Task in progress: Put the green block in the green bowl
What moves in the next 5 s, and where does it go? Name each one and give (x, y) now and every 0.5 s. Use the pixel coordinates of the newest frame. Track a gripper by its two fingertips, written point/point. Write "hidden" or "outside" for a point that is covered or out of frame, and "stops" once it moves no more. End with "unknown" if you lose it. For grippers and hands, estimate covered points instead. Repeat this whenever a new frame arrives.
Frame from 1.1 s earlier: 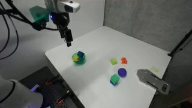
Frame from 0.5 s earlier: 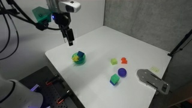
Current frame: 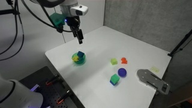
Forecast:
green block: (115, 79) (115, 79) (115, 79) (115, 79) (115, 79) (115, 79) (115, 79) (115, 78) (113, 69) (102, 59) (93, 56)
gripper: (80, 44)/(76, 38) (93, 48)/(88, 42) (109, 59)/(103, 53) (115, 66)/(110, 60) (118, 69)/(112, 62) (119, 75)/(113, 68) (118, 80)/(112, 73) (117, 79)/(113, 75) (116, 70)/(112, 66) (104, 60)/(101, 57) (92, 54)/(89, 51)

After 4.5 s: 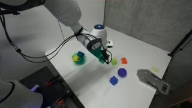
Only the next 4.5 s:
green block: (102, 60) (94, 56) (85, 53) (79, 51) (78, 52) (78, 54) stops
gripper: (105, 60)/(102, 57) (93, 54)/(89, 52) (84, 50)/(81, 48) (81, 51)/(78, 49) (80, 53)/(77, 50) (80, 54)/(76, 50) (82, 53)/(77, 49) (89, 48)/(84, 44) (98, 44)/(93, 39) (100, 39)/(94, 34)

